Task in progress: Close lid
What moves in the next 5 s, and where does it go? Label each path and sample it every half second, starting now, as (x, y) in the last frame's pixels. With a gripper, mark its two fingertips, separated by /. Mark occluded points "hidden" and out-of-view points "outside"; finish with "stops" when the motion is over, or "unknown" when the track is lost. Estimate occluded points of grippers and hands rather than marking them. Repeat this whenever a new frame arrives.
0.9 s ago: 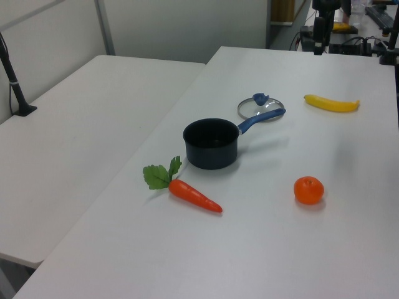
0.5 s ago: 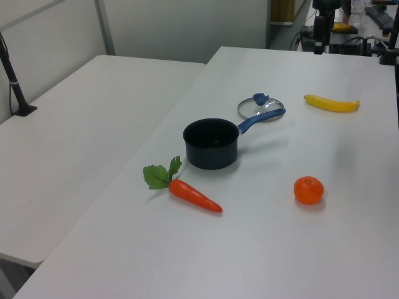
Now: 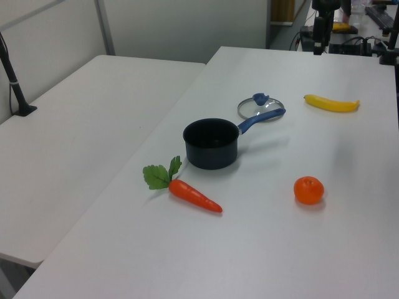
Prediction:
glass lid with blue knob: (261, 108) (261, 108) (261, 108) (261, 108) (261, 108) (261, 108) (260, 108) (260, 108) (259, 92) (259, 82) (246, 94)
gripper: (324, 47)/(318, 55) (284, 53)/(275, 59) (249, 67)/(238, 72) (262, 59)/(251, 66) (267, 82)/(254, 91) (270, 90)/(257, 99) (267, 96)/(254, 103) (263, 99)/(254, 104) (263, 83)/(253, 88) (264, 70)/(254, 75) (249, 83)/(238, 88)

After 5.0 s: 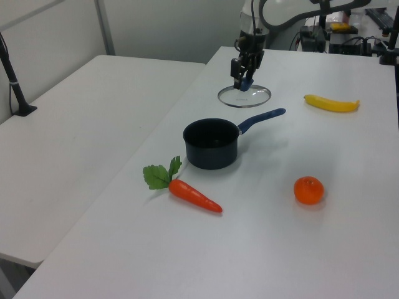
glass lid with blue knob: (244, 95) (230, 105) (222, 118) (216, 123) (213, 127) (210, 129) (210, 131) stops
gripper: (247, 83)/(237, 88) (234, 92)/(224, 98) (224, 105)/(215, 112) (218, 111)/(209, 119) (215, 115)/(206, 123) (213, 116)/(203, 123) (212, 118)/(202, 126) (214, 119)/(203, 128) (220, 110)/(205, 121) (250, 84)/(236, 94) (309, 50)/(296, 60)

